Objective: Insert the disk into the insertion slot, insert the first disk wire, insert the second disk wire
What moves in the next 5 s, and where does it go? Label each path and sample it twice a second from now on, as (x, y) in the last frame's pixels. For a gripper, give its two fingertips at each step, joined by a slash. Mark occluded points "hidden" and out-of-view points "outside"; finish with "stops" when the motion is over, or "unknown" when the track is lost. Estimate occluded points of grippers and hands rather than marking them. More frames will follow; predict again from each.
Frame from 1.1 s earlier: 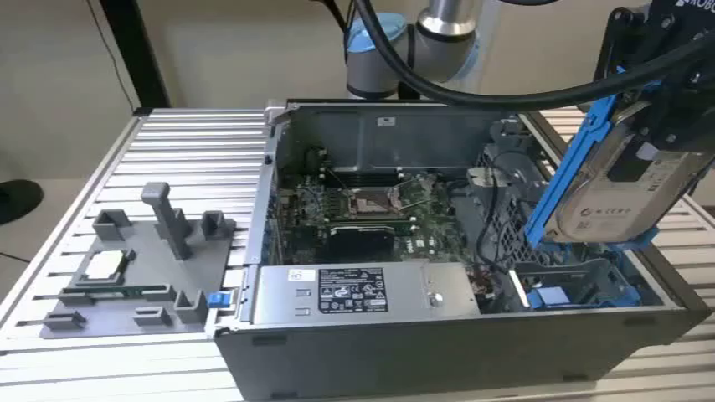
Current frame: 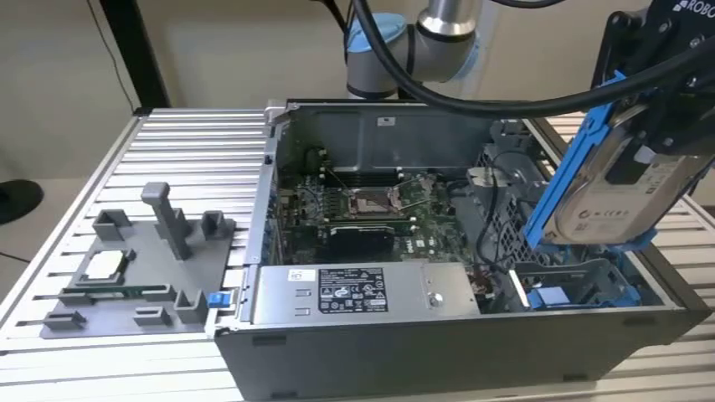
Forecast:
hard disk in blue caddy: (628, 172) (627, 175) (626, 178) (625, 180) (624, 183) (623, 185) (622, 187) (622, 189) (621, 191) stops
gripper: (606, 169)/(606, 169) (605, 170)/(605, 170) (605, 171)/(605, 171) (603, 175)/(603, 175) (602, 179)/(602, 179) (601, 184)/(601, 184) (601, 184)/(601, 184) (600, 185)/(600, 185) (598, 187)/(598, 187) stops

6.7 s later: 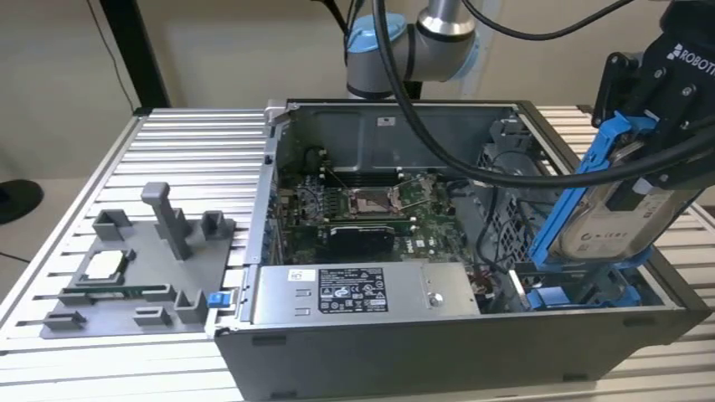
hard disk in blue caddy: (627, 200) (624, 205) (622, 209) (622, 209) (619, 212) (615, 216) (612, 220) (610, 226) (609, 229) stops
gripper: (606, 196)/(606, 196) (601, 204)/(601, 204) (601, 204)/(601, 204) (601, 204)/(601, 204) (600, 204)/(600, 204) (594, 207)/(594, 207) (590, 212)/(590, 212) (587, 218)/(587, 218) (588, 220)/(588, 220) (588, 223)/(588, 223) (585, 229)/(585, 229)

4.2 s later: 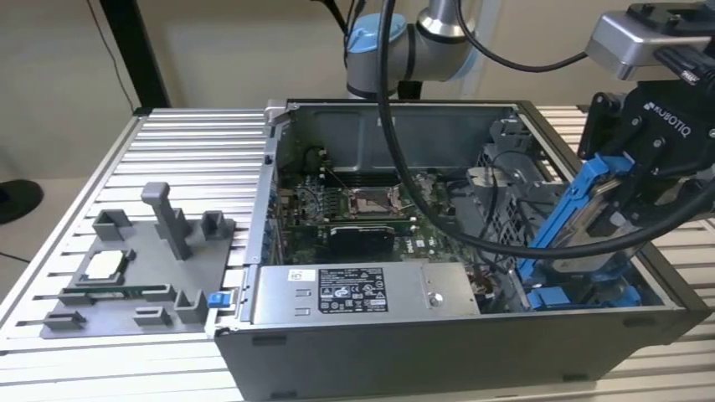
hard disk in blue caddy: (609, 230) (609, 234) (606, 235) (606, 235) (606, 234) (609, 234) (611, 234) (608, 238) (606, 242) (602, 246) (598, 251)
gripper: (587, 221)/(587, 221) (588, 226)/(588, 226) (584, 230)/(584, 230) (584, 229)/(584, 229) (585, 225)/(585, 225) (585, 226)/(585, 226) (588, 227)/(588, 227) (587, 229)/(587, 229) (585, 232)/(585, 232) (581, 237)/(581, 237) (576, 243)/(576, 243)

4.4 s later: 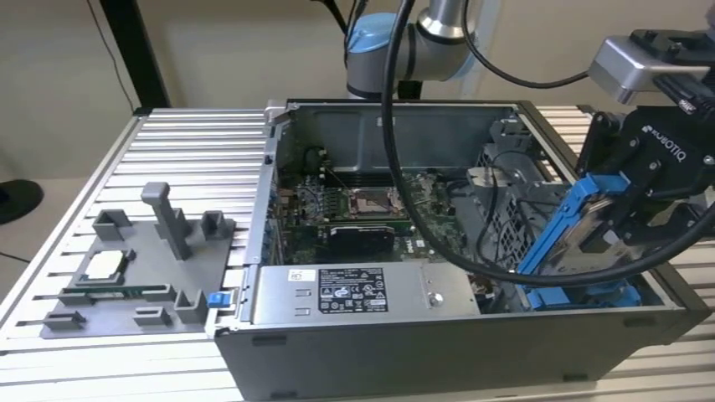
hard disk in blue caddy: (603, 245) (599, 250) (595, 255) (590, 260) (586, 265) (569, 286) (549, 312) stops
gripper: (581, 236)/(581, 236) (577, 242)/(577, 242) (572, 248)/(572, 248) (568, 254)/(568, 254) (567, 256)/(567, 256) (562, 239)/(579, 269) (555, 215)/(596, 288) (558, 210)/(599, 284) (562, 203)/(605, 277) (566, 198)/(610, 272) (566, 196)/(611, 270)

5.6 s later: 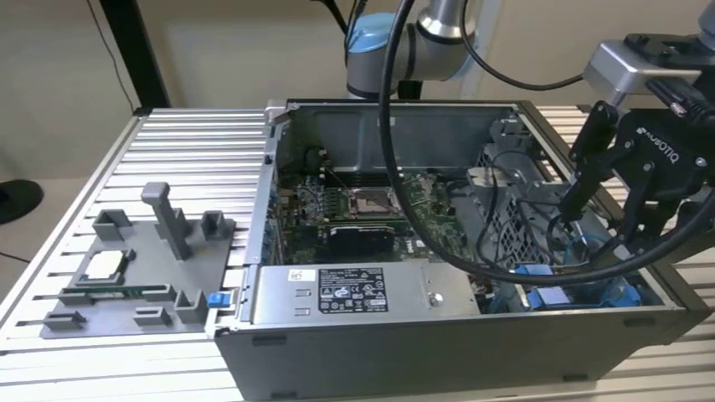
gripper: (565, 195)/(610, 268) (562, 191)/(605, 262) (556, 184)/(598, 252) (557, 182)/(600, 248) (561, 184)/(609, 249) (563, 187)/(613, 252) (564, 188)/(614, 253) (564, 189)/(613, 254) (562, 188)/(610, 252) (559, 185)/(606, 247) (559, 183)/(605, 245)

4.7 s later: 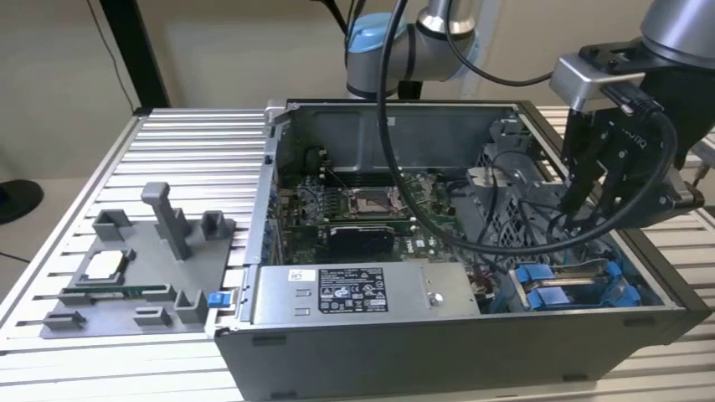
gripper: (559, 185)/(606, 247) (558, 180)/(604, 243) (557, 173)/(600, 236) (557, 165)/(597, 230) (561, 164)/(602, 231) (561, 166)/(602, 232) (560, 168)/(601, 234) (557, 170)/(598, 237) (561, 190)/(584, 229) (568, 214)/(568, 214) (568, 215)/(568, 215)

